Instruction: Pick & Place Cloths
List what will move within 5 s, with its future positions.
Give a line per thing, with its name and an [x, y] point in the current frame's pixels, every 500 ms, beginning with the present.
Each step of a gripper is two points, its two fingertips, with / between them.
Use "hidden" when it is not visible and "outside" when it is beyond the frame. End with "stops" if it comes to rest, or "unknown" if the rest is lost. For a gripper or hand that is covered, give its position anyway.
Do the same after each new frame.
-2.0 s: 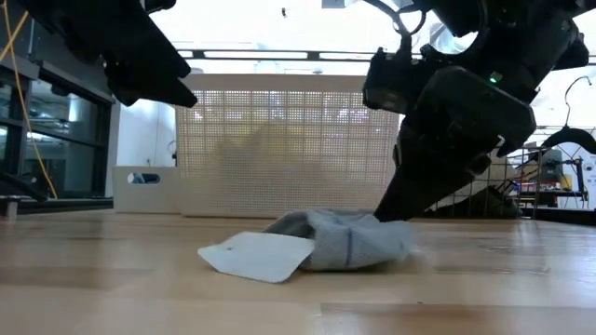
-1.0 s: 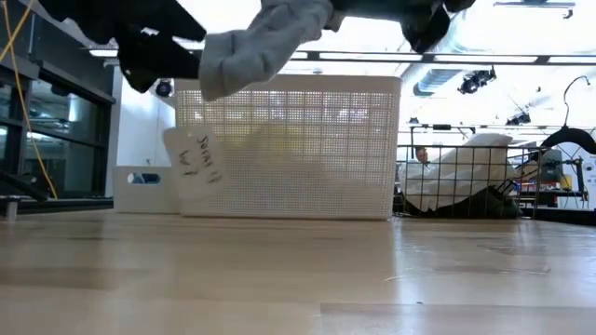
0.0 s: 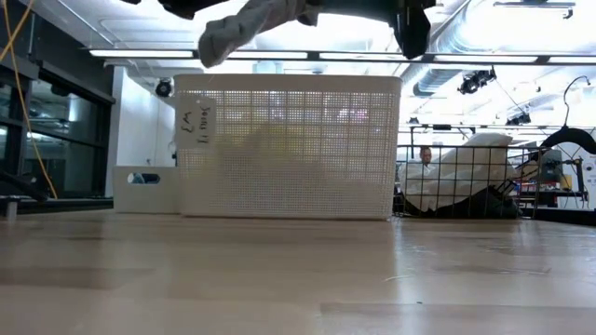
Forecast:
gray sock with paper tag: [253, 19] [240, 17] [242, 28] [246, 28] [242, 24] [250, 26] [246, 28] [235, 34] [192, 29] [165, 49] [142, 75]
robot's left gripper: outside outside outside outside outside outside [262, 4]/[262, 4] [255, 27]/[255, 27] [210, 19]/[210, 19] [161, 44]/[161, 43] [146, 52]/[147, 52]
robot's right gripper: [310, 1]/[310, 1] outside outside outside outside outside outside outside outside/[281, 6] outside/[283, 15] outside/[284, 20]

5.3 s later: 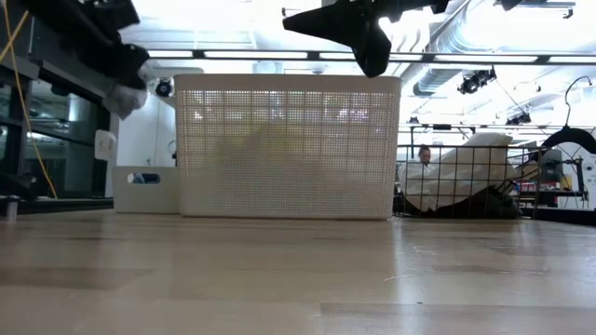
gray sock with paper tag: [128, 90] [143, 121] [158, 152] [163, 169] [161, 178] [160, 181] [160, 181] [160, 181] [160, 181] [159, 181] [155, 181]
robot's left gripper: [140, 80]/[141, 80] [151, 105]/[151, 106] [169, 140]/[169, 140] [191, 150]/[191, 150] [175, 161]/[175, 161] [169, 180]/[171, 181] [171, 171]/[178, 171] [160, 155]/[175, 155] [168, 123]/[179, 108] [178, 93]/[174, 70] [179, 54]/[172, 32]
robot's right gripper: outside/[284, 23] outside/[285, 31] [278, 4]/[286, 35] [278, 5]/[286, 35] [278, 5]/[286, 35] [278, 8]/[286, 38] [279, 11]/[287, 41] [279, 10]/[287, 40] [284, 24]/[291, 52] outside/[326, 21] outside/[381, 33]

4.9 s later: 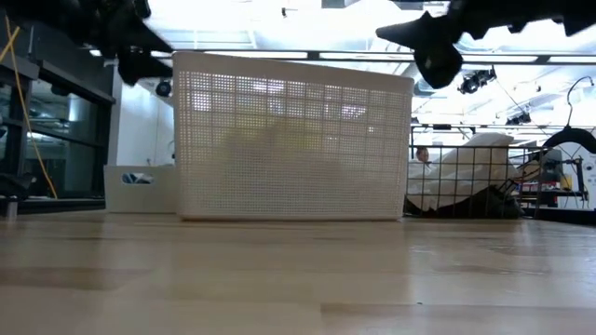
robot's left gripper: [177, 71]/[171, 50] [172, 22]/outside [170, 11]/outside [156, 25]/outside [155, 46]/[125, 19] [155, 38]/[123, 11] [154, 69]/[121, 46] [148, 81]/[115, 60] [152, 96]/[127, 81] stops
robot's right gripper: outside/[374, 30] [431, 14]/[417, 45] [468, 31]/[450, 59] [485, 37]/[466, 63] [511, 41]/[486, 66] [516, 48]/[491, 73] [504, 54]/[483, 79] [502, 55]/[481, 80] [496, 58]/[477, 82] stops

